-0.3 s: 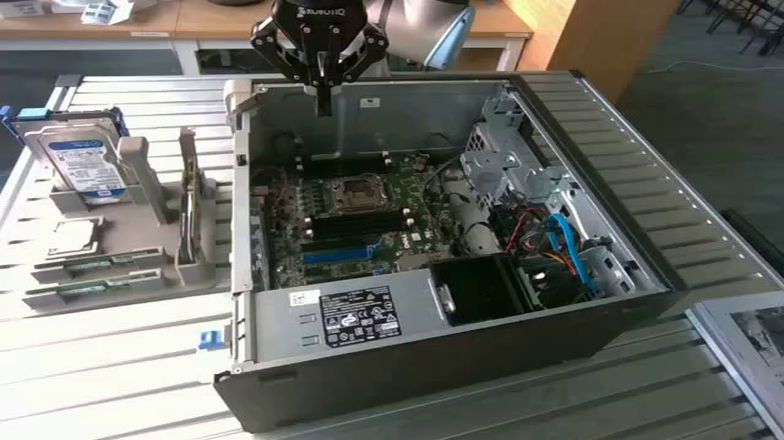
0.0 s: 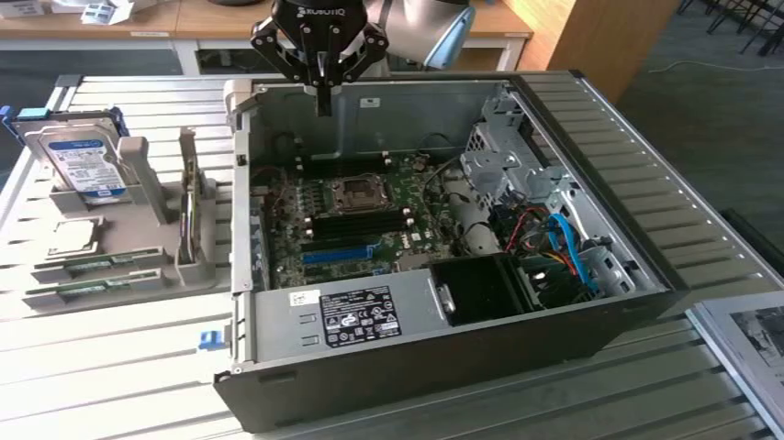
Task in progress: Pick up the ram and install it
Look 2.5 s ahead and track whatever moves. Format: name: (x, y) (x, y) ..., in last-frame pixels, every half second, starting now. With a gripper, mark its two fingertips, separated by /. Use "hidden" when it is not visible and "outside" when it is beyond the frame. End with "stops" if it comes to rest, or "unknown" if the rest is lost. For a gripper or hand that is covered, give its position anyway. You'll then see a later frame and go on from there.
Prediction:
black robot gripper: (322, 116)/(327, 116) (321, 116)/(326, 116) (318, 116)/(323, 116) (310, 117)/(315, 117) (302, 117)/(307, 117) (295, 117)/(300, 117)

